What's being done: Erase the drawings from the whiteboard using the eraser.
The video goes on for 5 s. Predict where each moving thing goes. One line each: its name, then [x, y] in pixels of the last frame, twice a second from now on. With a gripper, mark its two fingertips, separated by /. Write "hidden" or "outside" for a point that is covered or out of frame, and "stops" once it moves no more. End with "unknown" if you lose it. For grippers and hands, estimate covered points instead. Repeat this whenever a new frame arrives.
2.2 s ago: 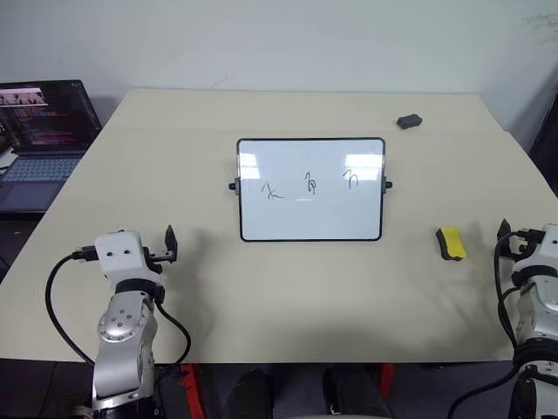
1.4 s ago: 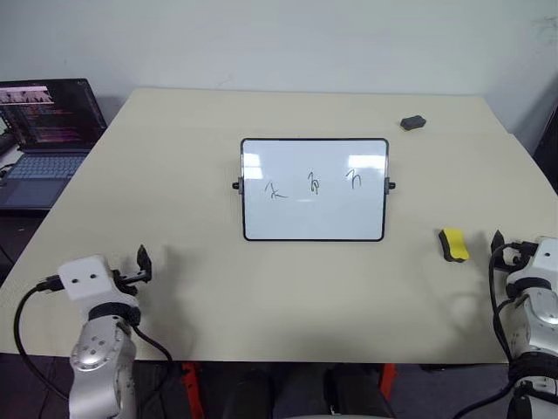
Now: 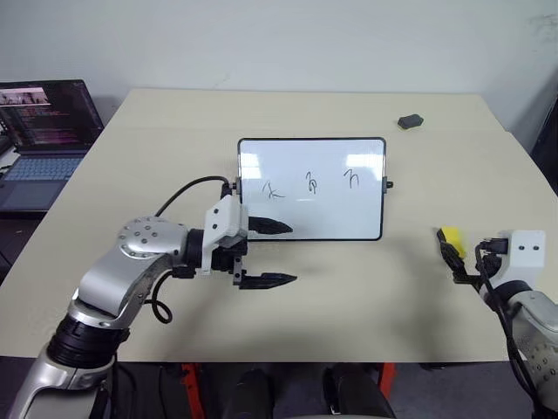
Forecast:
yellow and black eraser: [451, 244] [451, 244] [451, 244] [451, 244] [453, 242] [442, 222] [411, 186] [383, 160] [362, 177] [344, 205] [345, 197]
left gripper: [293, 230]/[297, 278] [315, 234]/[319, 283] [321, 234]/[325, 283] [315, 234]/[321, 281] [306, 231]/[313, 276] [288, 215]/[304, 253] [283, 197]/[308, 228] [291, 190]/[318, 218] [282, 192]/[309, 220] [276, 192]/[304, 219] [276, 193]/[304, 220]
right gripper: [440, 241]/[487, 242] [432, 230]/[476, 229] [429, 227]/[470, 223] [430, 229]/[465, 225] [437, 229]/[461, 226] [426, 211]/[447, 207] [393, 176]/[416, 170] [365, 150]/[390, 143] [346, 170]/[367, 162] [329, 202]/[347, 192] [331, 193]/[348, 184]

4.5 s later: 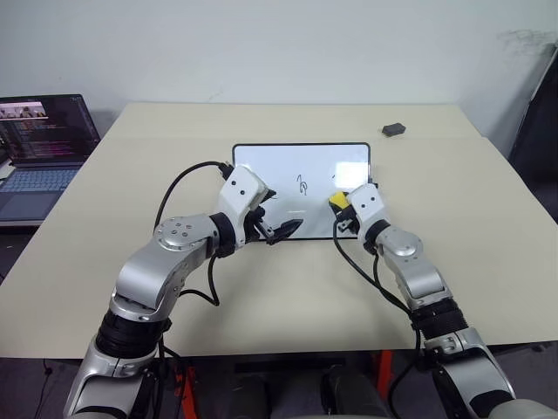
yellow and black eraser: [344, 205] [345, 197] [346, 188] [353, 182] [370, 168] [363, 191] [375, 199] [368, 216] [335, 166] [323, 156] [317, 162]
left gripper: [276, 192]/[304, 219] [276, 193]/[304, 220] [276, 194]/[304, 221] [277, 195]/[304, 222] [277, 197]/[304, 223] [278, 197]/[305, 223] [265, 199]/[295, 223] [236, 212]/[269, 229] [233, 209]/[267, 225] [237, 205]/[270, 221] [240, 201]/[274, 218]
right gripper: [329, 202]/[347, 192] [331, 193]/[348, 184] [332, 185]/[349, 175] [340, 178]/[356, 168] [356, 164]/[373, 155] [350, 188]/[366, 178] [357, 192]/[377, 182] [347, 208]/[367, 197] [317, 160]/[335, 147] [306, 151]/[323, 138] [300, 156]/[316, 143]

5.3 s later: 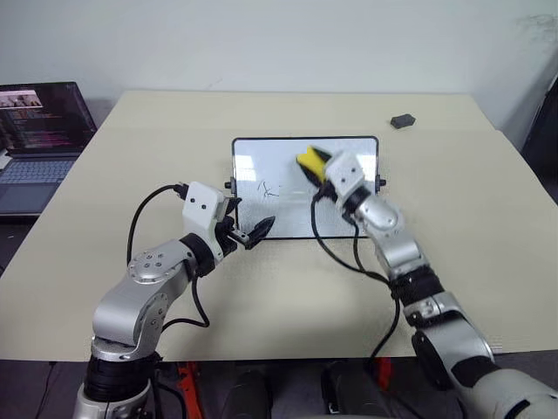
yellow and black eraser: [314, 165] [309, 182] [309, 196] [312, 192] [307, 168] [318, 187] [331, 182] [362, 216] [366, 222] [312, 185] [279, 164]
left gripper: [242, 199]/[276, 216] [245, 200]/[278, 218] [248, 200]/[281, 219] [249, 199]/[282, 217] [250, 197]/[282, 217] [251, 198]/[283, 217] [249, 197]/[282, 216] [230, 200]/[265, 215] [198, 208]/[236, 217] [206, 203]/[241, 217] [213, 196]/[243, 215]
right gripper: [296, 160]/[312, 146] [293, 179]/[308, 166] [295, 194]/[309, 181] [298, 192]/[312, 178] [294, 167]/[308, 154] [303, 186]/[318, 174] [315, 178]/[333, 166] [342, 209]/[361, 199] [344, 215]/[363, 204] [293, 180]/[309, 166] [263, 163]/[276, 148]

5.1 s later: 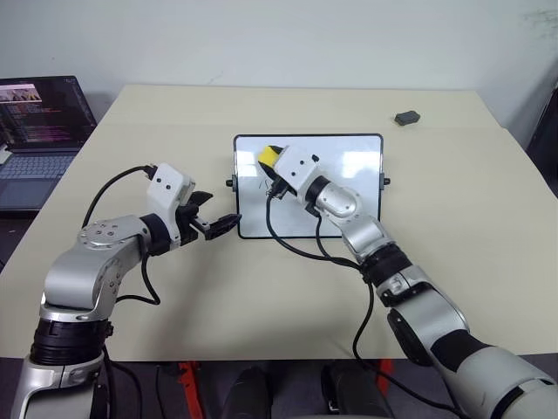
yellow and black eraser: [274, 161] [272, 158] [273, 152] [276, 171] [277, 208] [281, 189] [303, 187] [369, 201] [432, 234] [433, 241] [433, 241]
left gripper: [214, 195]/[242, 215] [213, 203]/[242, 222] [210, 215]/[238, 234] [214, 217]/[241, 236] [221, 209]/[248, 230] [220, 210]/[246, 231] [226, 209]/[252, 231] [267, 214]/[287, 246] [322, 226]/[331, 270] [329, 230]/[337, 274] [313, 219]/[327, 259]
right gripper: [258, 161]/[271, 146] [256, 159]/[268, 143] [256, 152]/[268, 135] [261, 172]/[271, 155] [261, 211]/[270, 194] [262, 189]/[272, 173] [285, 185]/[299, 171] [351, 194]/[371, 184] [418, 225]/[439, 220] [419, 231]/[441, 226] [420, 207]/[455, 202]

